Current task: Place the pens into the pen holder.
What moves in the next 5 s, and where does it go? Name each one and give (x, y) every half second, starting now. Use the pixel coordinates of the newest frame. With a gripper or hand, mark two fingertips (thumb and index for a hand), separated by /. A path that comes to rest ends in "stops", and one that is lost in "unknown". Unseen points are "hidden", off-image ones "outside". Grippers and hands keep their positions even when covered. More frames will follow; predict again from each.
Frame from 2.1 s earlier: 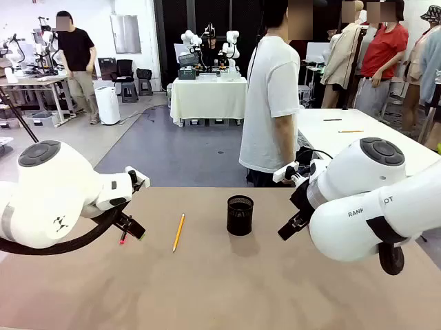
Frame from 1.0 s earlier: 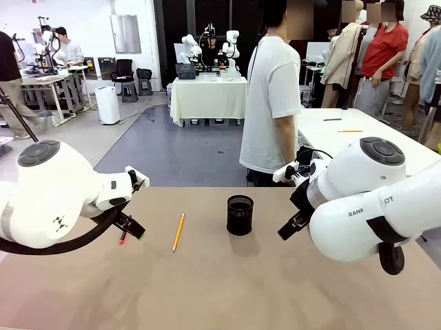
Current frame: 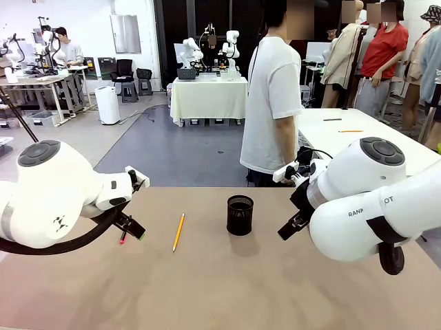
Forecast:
hand on the left: (294, 181)/(289, 184) (295, 181)/(290, 184) (294, 182)/(290, 184) (292, 182)/(287, 185) (292, 182)/(287, 185) (294, 182)/(289, 185) (295, 182)/(290, 185) (295, 182)/(290, 185) (294, 182)/(289, 185) (290, 182)/(284, 184) (286, 175)/(281, 177)
hand on the right: outside outside outside outside outside outside outside outside outside (313, 115)/(319, 116) (325, 116)/(331, 117)
robot's left gripper: (140, 237)/(118, 222) (145, 229)/(123, 218) (134, 200)/(119, 189) (115, 177)/(103, 166) (99, 150)/(87, 140) (94, 141)/(82, 131) (93, 140)/(80, 130) (93, 140)/(80, 130) (93, 140)/(80, 130) (99, 146)/(84, 136) (129, 178)/(104, 167)
robot's right gripper: (302, 221)/(280, 237) (288, 224)/(267, 238) (296, 199)/(280, 211) (316, 166)/(304, 176) (331, 147)/(320, 154) (343, 135)/(334, 140) (350, 131)/(340, 136) stops

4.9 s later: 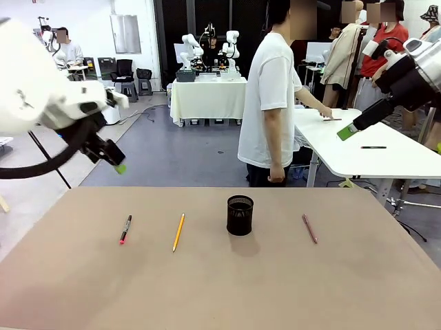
yellow pencil: (178, 232) (178, 232) (178, 232) (178, 232) (178, 232) (178, 232) (178, 232) (178, 232) (180, 230) (190, 215) (208, 185)
yellow pencil: hidden hidden hidden hidden hidden hidden hidden hidden (330, 100) (315, 110) (310, 112)
pinkish-brown pen: (332, 120) (330, 115) (326, 110) (318, 109) (318, 112) (321, 117) (321, 120) (322, 120) (323, 113) (317, 107) (316, 103)
hand on the left: (283, 179)/(278, 181) (297, 156)/(293, 159) (310, 132)/(308, 136) (322, 110)/(321, 115) (321, 112)/(320, 116) (327, 116)/(327, 120) (327, 116)/(325, 124) (327, 115)/(326, 123) (326, 109)/(329, 115) (322, 105)/(325, 110) (322, 102)/(322, 106)
hand on the right: (325, 117)/(332, 118) (322, 114)/(327, 114) (318, 111)/(322, 111) (310, 108)/(314, 110) (308, 109)/(311, 112) (326, 114)/(331, 115) (340, 126)/(347, 128) (338, 120)/(344, 122) (327, 94)/(330, 95) (317, 98)/(320, 99) (315, 99)/(318, 100)
robot's left gripper: (122, 171)/(99, 160) (154, 195)/(128, 184) (157, 195)/(132, 184) (172, 209)/(145, 201) (192, 218)/(166, 213) (190, 217)/(165, 214) (194, 219)/(170, 216) (189, 220)/(176, 219) (182, 221)/(180, 220) (193, 210)/(191, 210) (216, 168)/(214, 169)

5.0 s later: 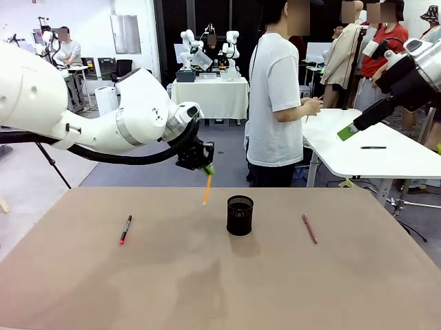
yellow pencil: (208, 185) (234, 165) (240, 158) (247, 167) (248, 165) (245, 184) (244, 193) (244, 202) stops
yellow pencil: (310, 112) hidden hidden hidden hidden hidden hidden hidden hidden (247, 131) (223, 146)
pinkish-brown pen: (316, 103) (312, 99) hidden hidden (311, 97) (305, 98) (303, 101) (300, 107) (278, 124) (267, 134) (274, 144)
black pen: (373, 147) (373, 147) (373, 147) (372, 144) (310, 102) (306, 102) (304, 104) (300, 107) (279, 118) (265, 130) (275, 146)
hand on the left: (322, 102)/(322, 106) (332, 106)/(336, 114) (372, 145)/(378, 142) (369, 146)/(374, 144) (314, 100)/(316, 105) (308, 99)/(309, 105) (306, 101)/(308, 106) (302, 104)/(304, 108) (278, 115)/(280, 119) (247, 123)/(249, 123) (219, 131)/(216, 136)
hand on the right: (315, 99)/(318, 100) (314, 98)/(316, 102) outside outside (306, 95)/(309, 98) (306, 96)/(309, 98) (302, 99)/(306, 102) (296, 103)/(301, 106) (279, 115)/(281, 120) (261, 125)/(259, 133) (274, 141)/(269, 154)
robot's left gripper: (216, 168)/(214, 169) (237, 143)/(235, 144) (244, 137)/(243, 137) (252, 148)/(250, 148) (253, 147)/(251, 147) (250, 164)/(249, 164) (251, 170)/(247, 170) (249, 163)/(239, 160) (226, 163)/(210, 158) (189, 165)/(174, 157) (158, 153)/(148, 143)

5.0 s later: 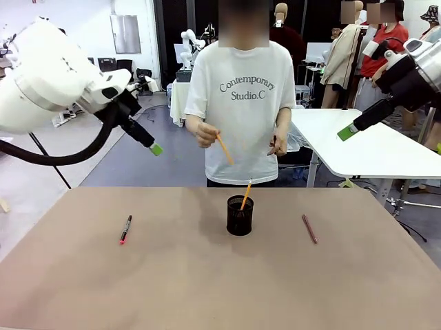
yellow pencil: (223, 146) (229, 186) (234, 203) (237, 204) stops
pinkish-brown pen: (274, 144) (280, 145) (277, 146) (267, 147) (244, 146) (235, 195) (235, 210) stops
black pen: (275, 146) (282, 148) (280, 149) (272, 148) (277, 145) (281, 146) (276, 146) (271, 146) (253, 137) (240, 190) (238, 213)
hand on the left: (219, 131)/(216, 136) (228, 170)/(224, 171) (241, 170)/(237, 172) (257, 146)/(255, 150) (239, 132)/(237, 138) (225, 177)/(223, 182) (251, 145)/(249, 151) (268, 140)/(269, 142) (245, 126)/(242, 131) (239, 175)/(235, 180) (248, 158)/(241, 164)
hand on the right: (274, 141)/(269, 154) (278, 142)/(275, 154) (275, 142)/(271, 153) (267, 142)/(260, 152) (272, 135)/(270, 146) (277, 137)/(275, 143) (273, 139)/(272, 144) (271, 140)/(265, 146) (280, 144)/(285, 150) (286, 149)/(291, 157) (291, 158)/(295, 167)
robot's left gripper: (158, 153)/(148, 143) (135, 154)/(135, 141) (128, 155)/(129, 142) (129, 156)/(130, 143) (129, 156)/(130, 143) (127, 158)/(128, 145) (115, 177)/(105, 165) (112, 189)/(91, 181) (121, 191)/(97, 186) (121, 191)/(97, 186) (125, 200)/(99, 196)

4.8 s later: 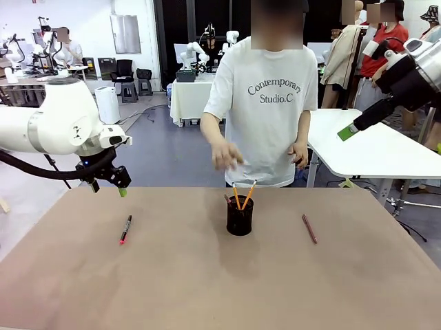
black marker with red tip: (126, 230) (126, 230) (126, 230) (126, 230) (126, 230) (123, 230) (122, 226) (124, 212) (127, 199) (134, 193) (138, 190)
hand on the left: (243, 162)/(234, 168) (257, 152)/(251, 159) (235, 164)/(231, 169) outside outside outside outside outside outside outside outside
hand on the right: (289, 153)/(293, 162) (294, 165)/(297, 174) outside outside outside outside outside outside outside outside outside
robot's left gripper: (123, 196)/(98, 191) (128, 206)/(102, 203) (134, 214)/(108, 212) (137, 220)/(111, 220) (133, 222)/(115, 222) (127, 223)/(122, 223) (126, 223)/(123, 223) (129, 200)/(126, 201) (135, 195)/(133, 195) (139, 191)/(138, 190) (151, 177)/(151, 176)

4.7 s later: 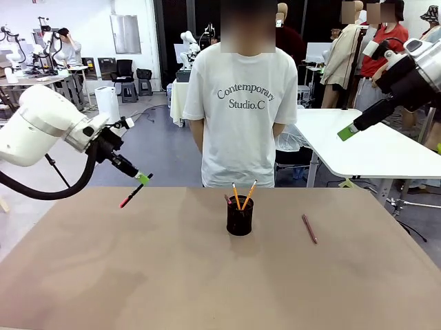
black marker with red tip: (136, 190) (140, 189) (143, 187) (163, 177) (185, 169) (214, 165) (220, 166) (228, 175) (244, 187) (247, 197) (241, 213)
robot's left gripper: (146, 182)/(146, 181) (150, 178)/(151, 177) (151, 178)/(151, 177) (168, 167)/(169, 166) (189, 160)/(190, 158) (217, 156)/(218, 154) (222, 157)/(223, 155) (230, 166)/(231, 164) (247, 179)/(248, 177) (250, 186)/(251, 184) (246, 187)/(250, 178)

